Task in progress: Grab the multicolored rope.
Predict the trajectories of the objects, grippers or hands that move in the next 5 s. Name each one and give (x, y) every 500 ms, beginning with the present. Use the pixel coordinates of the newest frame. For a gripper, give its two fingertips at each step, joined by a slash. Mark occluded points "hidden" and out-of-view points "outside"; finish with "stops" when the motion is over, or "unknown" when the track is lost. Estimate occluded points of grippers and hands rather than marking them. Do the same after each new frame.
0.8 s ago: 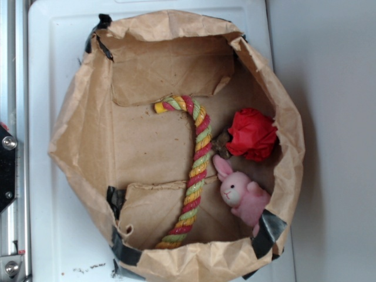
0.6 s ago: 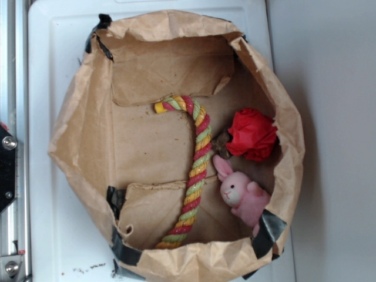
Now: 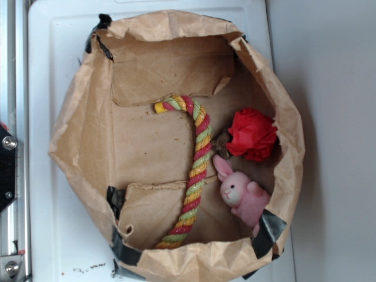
robot's right gripper: (10, 138)/(9, 238) (192, 93)/(198, 173) (223, 104)/(222, 178) (229, 103)/(224, 177) (232, 107)/(218, 177) (246, 101)/(211, 156) (261, 103)/(225, 148) (265, 105)/(230, 150) (264, 109)/(227, 152) (266, 108)/(228, 147) (270, 92)/(230, 131)

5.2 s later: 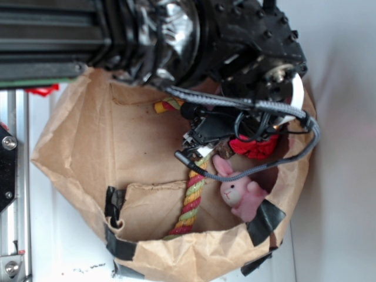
multicolored rope: (198, 164) (198, 164) (198, 164) (198, 164) (198, 164) (198, 164) (199, 164) (199, 164) (201, 162) (202, 160) (191, 151)
pink plush bunny: (244, 196) (244, 196) (244, 196) (244, 196) (244, 196) (244, 196) (244, 196) (244, 196) (244, 196) (241, 197) (237, 201)
crumpled red paper: (254, 135) (254, 135) (254, 135) (254, 134) (254, 134) (255, 134) (255, 134) (256, 133) (258, 132) stops
small brown rock: (222, 145) (222, 145) (222, 145) (222, 145) (222, 145) (222, 145) (223, 145) (223, 145) (227, 145) (231, 145) (229, 146)
robot's right gripper: (267, 95)/(228, 134) (269, 96)/(228, 135) (268, 96)/(228, 135) (268, 96)/(228, 136) (239, 88)/(194, 126) (230, 90)/(184, 125) (237, 101)/(193, 133) (247, 108)/(208, 140) (249, 113)/(224, 135) (243, 109)/(225, 126) (217, 89)/(198, 110)

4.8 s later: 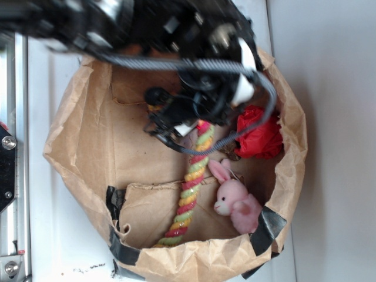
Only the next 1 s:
multicolored rope: (197, 159) (182, 140) (172, 134)
robot's right gripper: (228, 99)/(210, 117) (196, 81)/(180, 106) (179, 96)/(170, 128)

